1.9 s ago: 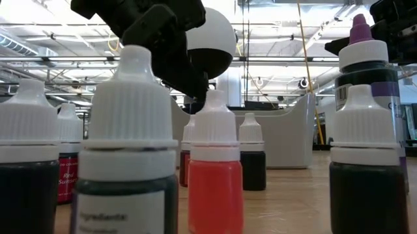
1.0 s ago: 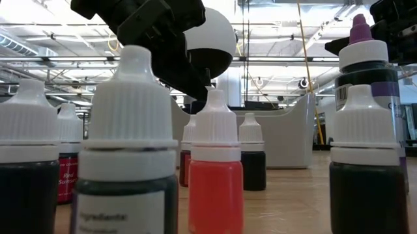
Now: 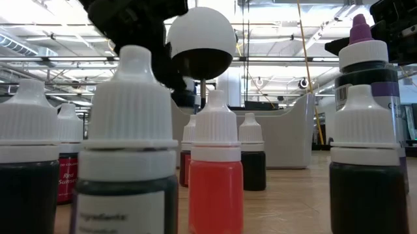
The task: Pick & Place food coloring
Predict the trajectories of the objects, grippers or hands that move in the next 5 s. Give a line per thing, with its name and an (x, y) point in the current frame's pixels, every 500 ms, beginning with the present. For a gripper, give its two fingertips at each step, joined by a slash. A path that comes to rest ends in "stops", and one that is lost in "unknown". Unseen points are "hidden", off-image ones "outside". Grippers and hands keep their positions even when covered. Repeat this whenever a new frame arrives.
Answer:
black-capped food coloring bottle: (182, 105) (179, 108) (176, 111) stops
robot's left gripper: (187, 93)/(186, 91) (184, 97)/(181, 94) (180, 102)/(177, 100) (182, 94)/(176, 89) (182, 47)/(178, 34) (191, 87)/(185, 80) (192, 104)/(184, 98) (197, 103)/(191, 98) (201, 111)/(194, 109) (202, 106)/(196, 104) (199, 108)/(195, 106)

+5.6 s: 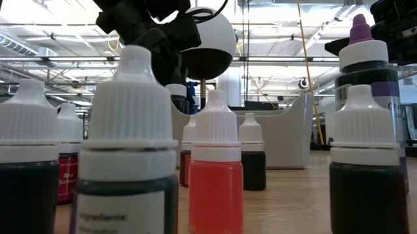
blue-capped food coloring bottle: (191, 118) (185, 118) (181, 118) stops
robot's left gripper: (195, 110)/(192, 108) (190, 110)/(186, 108) (186, 110)/(182, 108) (185, 110)/(182, 108) (185, 111)/(179, 107) (202, 67)/(198, 57) outside outside (134, 27)/(134, 27) (127, 53)/(126, 53) (131, 41)/(130, 40)
robot's right gripper: (333, 44)/(333, 44) (333, 44)/(333, 44) (332, 44)/(332, 44) (333, 44)/(333, 44) (333, 44)/(333, 44) (333, 44)/(333, 44) (333, 44)/(333, 44) (332, 43)/(332, 43) (328, 35)/(328, 35) outside outside

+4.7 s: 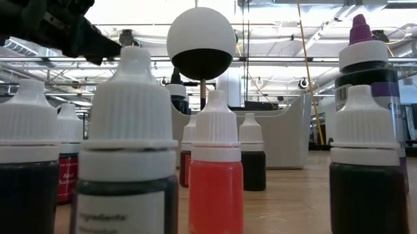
green-capped food coloring bottle: hidden hidden hidden hidden hidden hidden hidden hidden hidden (230, 26) (209, 71)
robot's left gripper: (129, 48)/(128, 48) (132, 38)/(131, 38) (132, 39)/(131, 38) (131, 43)/(130, 42) (131, 43)/(130, 42) (131, 43)/(130, 42) (131, 43)/(130, 42) (131, 43)/(130, 42) (131, 44)/(129, 43) (125, 62)/(124, 61) (124, 65)/(123, 64)
robot's right gripper: outside outside outside outside outside outside outside outside outside (224, 18)/(225, 24) (204, 49)/(206, 55)

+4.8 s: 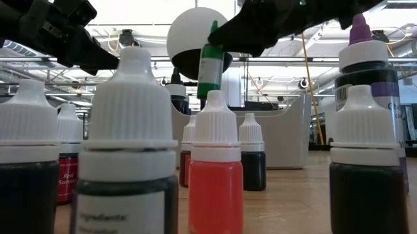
green-capped food coloring bottle: (211, 62) (207, 83) (203, 103) (201, 116) stops
robot's right gripper: (207, 40)/(208, 46) (199, 73)/(202, 77) (196, 97)/(200, 100) (193, 104)/(197, 107) (192, 105)/(197, 109) (198, 67)/(202, 74) outside outside outside outside/(325, 3) outside/(339, 45)

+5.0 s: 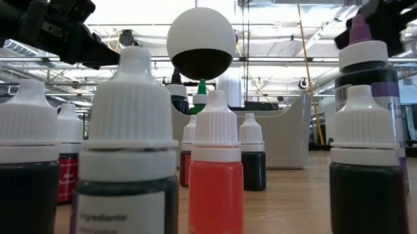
purple-capped food coloring bottle: (368, 110) (373, 109) (369, 110) (367, 110) (291, 7) (248, 50) (217, 81) (212, 99) (212, 108) (213, 111) (207, 114)
robot's right gripper: outside/(339, 45) (392, 34)/(323, 71) (390, 35)/(323, 70) (367, 52)/(337, 66) outside (224, 33)/(225, 41) (209, 54)/(212, 61) (201, 81)/(205, 86) (204, 89)/(207, 93) (204, 91)/(208, 95) (195, 105)/(199, 109)

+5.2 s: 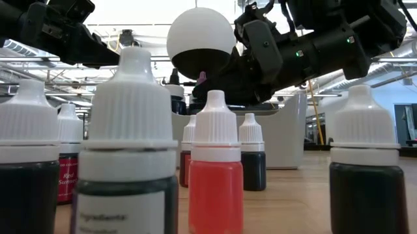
robot's left gripper: (126, 61)/(124, 60) (126, 61)/(124, 60) (126, 61)/(124, 61) (125, 64)/(123, 63) (124, 65)/(123, 64) (125, 64)/(123, 63) (124, 54)/(122, 52) (97, 4)/(93, 1) outside outside (107, 26)/(100, 26)
robot's right gripper: (195, 107)/(199, 110) (195, 107)/(200, 111) (190, 90)/(197, 98) (187, 66)/(194, 78) outside (303, 26)/(300, 31) (304, 30)/(304, 30) (300, 36)/(299, 36) (300, 40)/(300, 40) (300, 42)/(300, 42) (303, 13)/(301, 17)

